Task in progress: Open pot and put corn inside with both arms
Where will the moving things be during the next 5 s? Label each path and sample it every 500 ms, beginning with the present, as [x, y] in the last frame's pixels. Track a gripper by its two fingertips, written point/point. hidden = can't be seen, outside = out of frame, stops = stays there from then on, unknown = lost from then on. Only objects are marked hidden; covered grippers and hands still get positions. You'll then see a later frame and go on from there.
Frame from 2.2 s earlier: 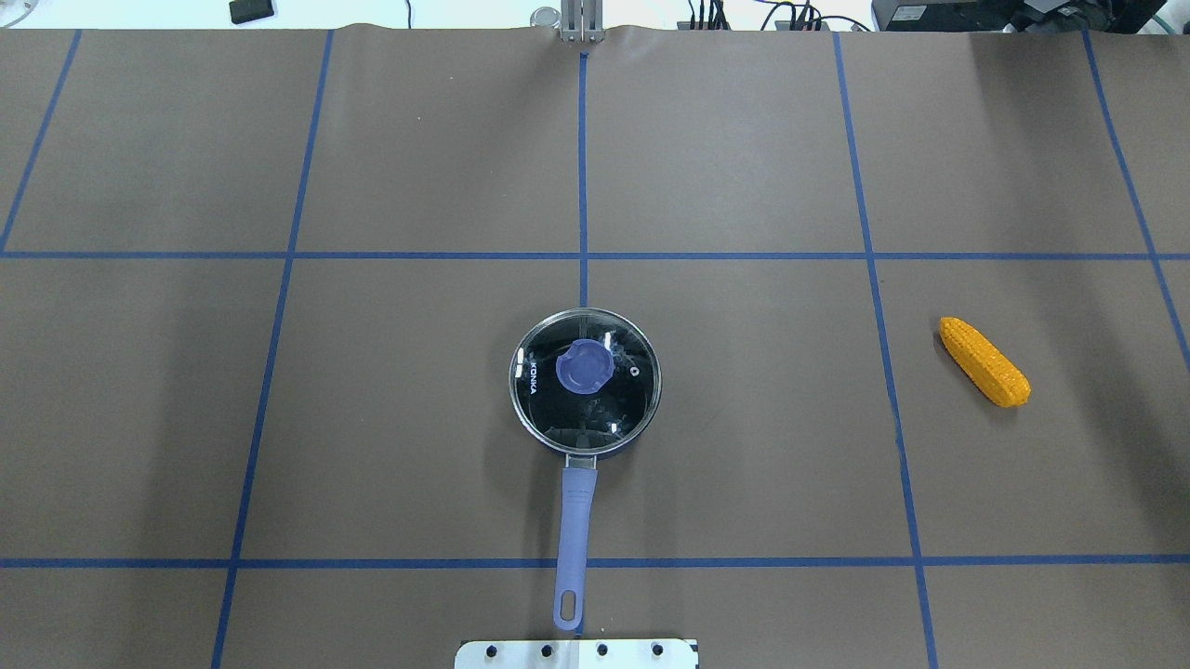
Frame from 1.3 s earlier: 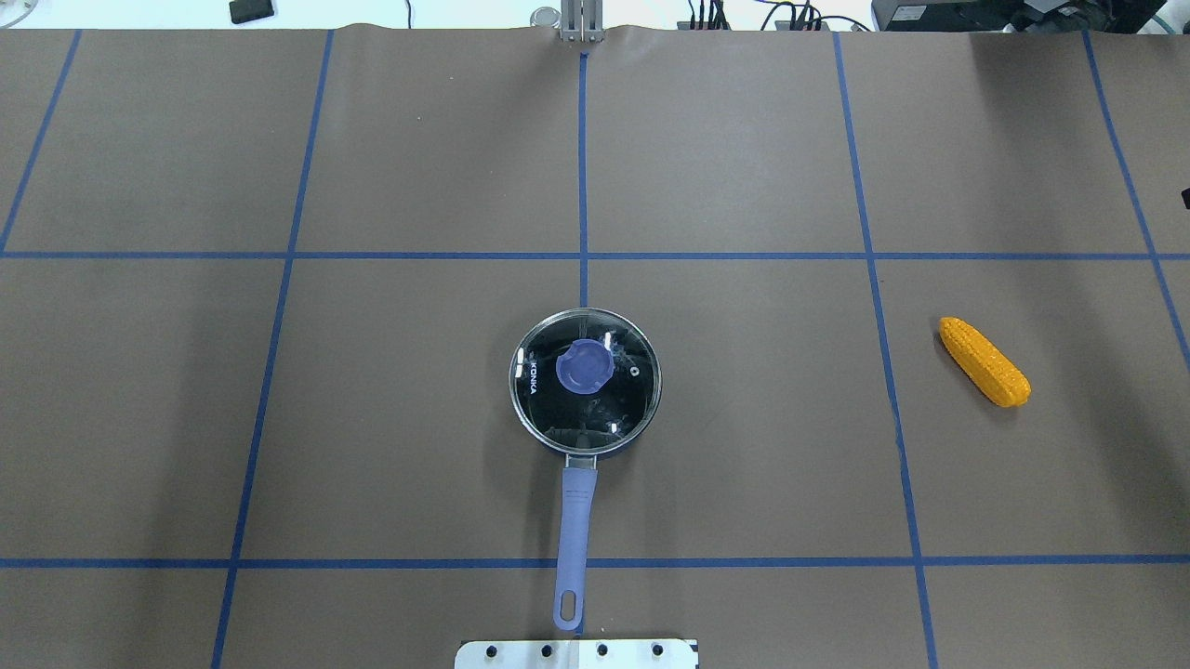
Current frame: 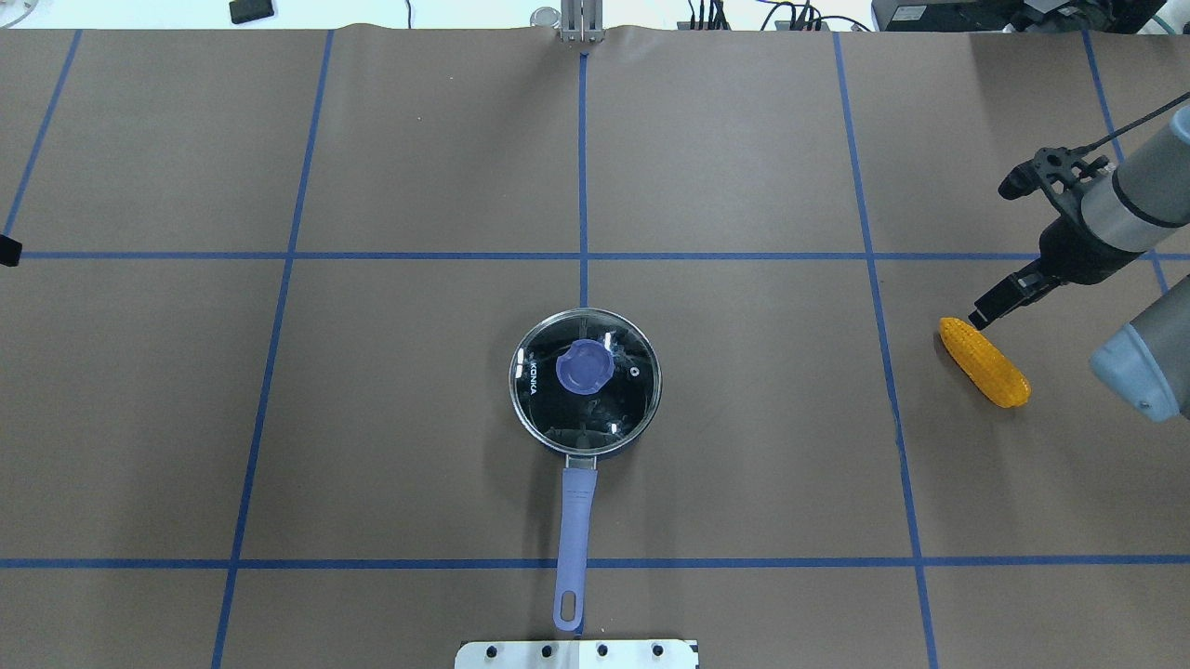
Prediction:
yellow corn cob: [984, 362] [985, 362] [991, 361] [991, 362] [993, 361] [983, 354] [953, 329] [927, 303] [918, 294] stops
robot's left gripper: outside/[13, 256] [64, 280]/[151, 266] [136, 299]/[224, 282] [194, 319]/[282, 302] [210, 323]/[299, 306] [283, 315]/[369, 296] [400, 324]/[483, 300] [492, 332]/[571, 307] [540, 344]/[617, 319] [552, 358]/[627, 333] [550, 366]/[624, 341]
robot's right gripper: [975, 324]/[1025, 297] [958, 345]/[1003, 315] [954, 350]/[996, 320] [957, 352]/[995, 328] [964, 351]/[983, 339] [957, 350]/[975, 339] [920, 317]/[939, 308] [891, 290]/[911, 281] [886, 284]/[907, 275] stops

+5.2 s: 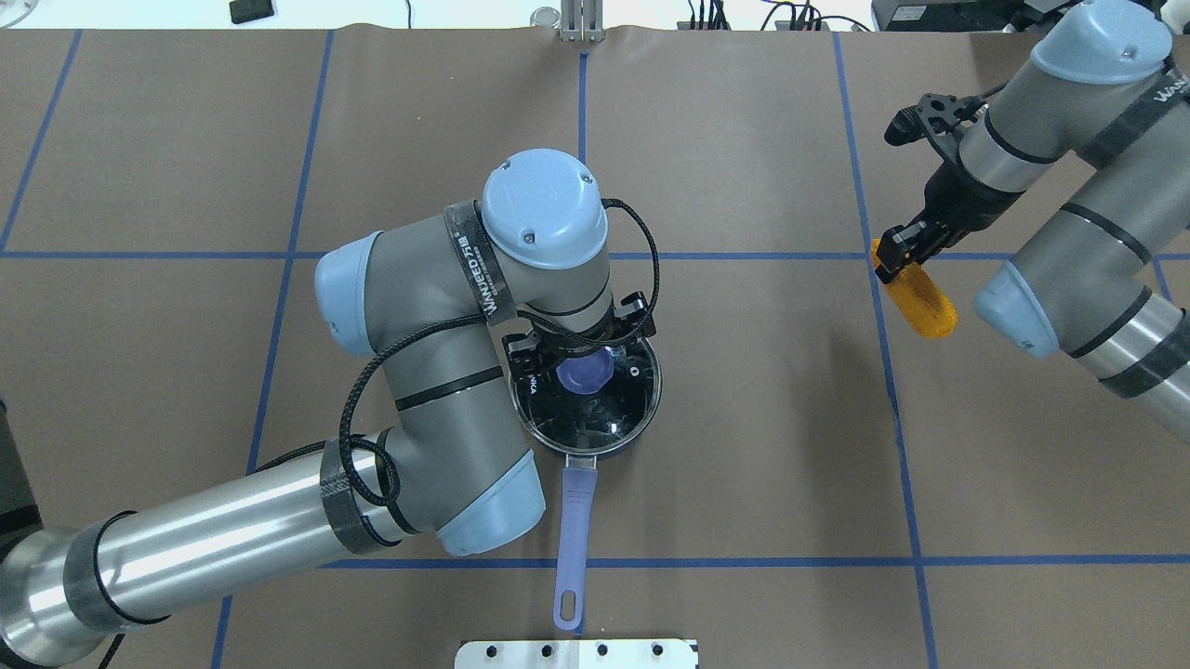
yellow corn cob: [913, 288] [913, 288] [911, 286] [884, 271] [804, 264] [713, 280] [650, 311] [602, 348] [585, 373] [579, 384] [574, 391]
glass lid with blue knob: [586, 381] [586, 381] [587, 381] [540, 400] [386, 407] [263, 385] [186, 367] [135, 361] [126, 365] [122, 368] [118, 371]
robot's left gripper: [548, 372]/[622, 348] [553, 384]/[624, 362] [565, 385]/[617, 369] [518, 400]/[575, 387] [351, 406]/[412, 404] [226, 384]/[284, 390] [137, 363]/[191, 375] [92, 352]/[140, 366] [85, 356]/[132, 370] [81, 359]/[128, 372] [77, 363]/[124, 376]
robot's right gripper: [881, 279]/[902, 270] [881, 279]/[902, 270] [880, 278]/[901, 269] [855, 261]/[876, 253] [772, 246]/[797, 241] [689, 255]/[717, 252] [623, 282]/[653, 279] [578, 323]/[608, 321] [564, 350]/[593, 347] [558, 354]/[586, 350] [545, 314]/[615, 308]

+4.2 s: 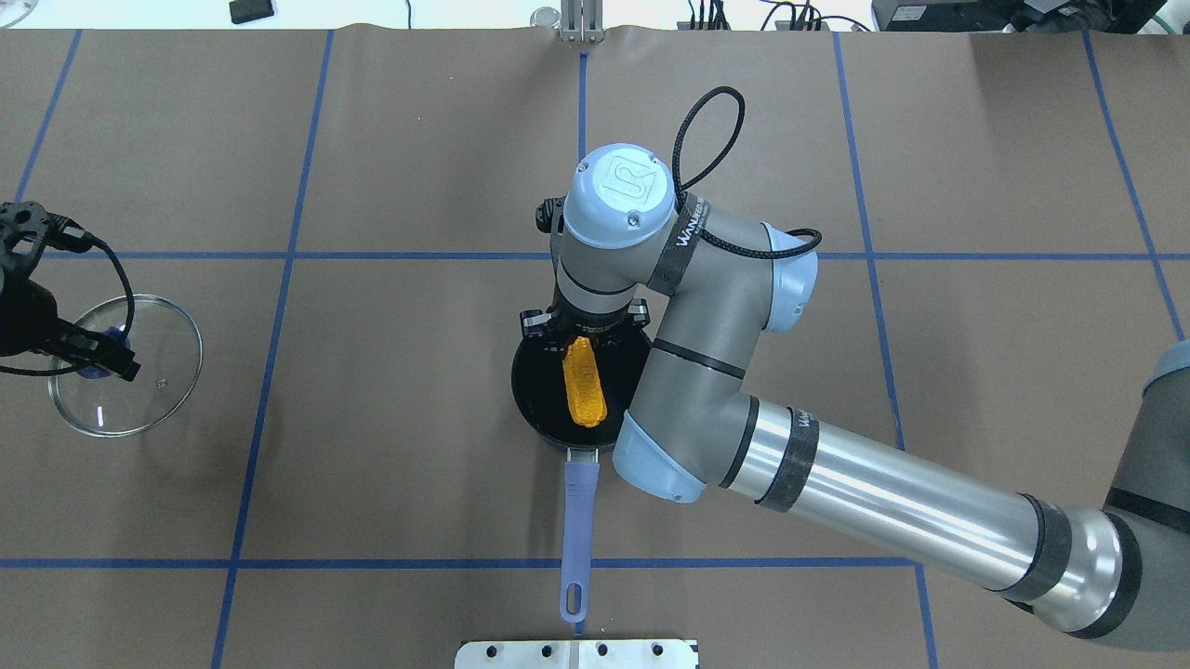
robot's left gripper: [84, 357]/[131, 371] [80, 360]/[127, 373] [76, 364]/[123, 378] [89, 364]/[134, 376] [105, 355]/[149, 367] [104, 354]/[150, 366] [65, 322]/[126, 335] outside outside outside outside
robot's right gripper: [563, 353]/[591, 350] [550, 349]/[590, 344] [558, 289]/[632, 284] [627, 256]/[698, 251] [639, 256]/[710, 250] [647, 246]/[717, 241] [734, 202]/[800, 197] [863, 165]/[925, 157] [985, 167]/[1044, 154] [1051, 181]/[1112, 169] [1117, 175]/[1185, 169]

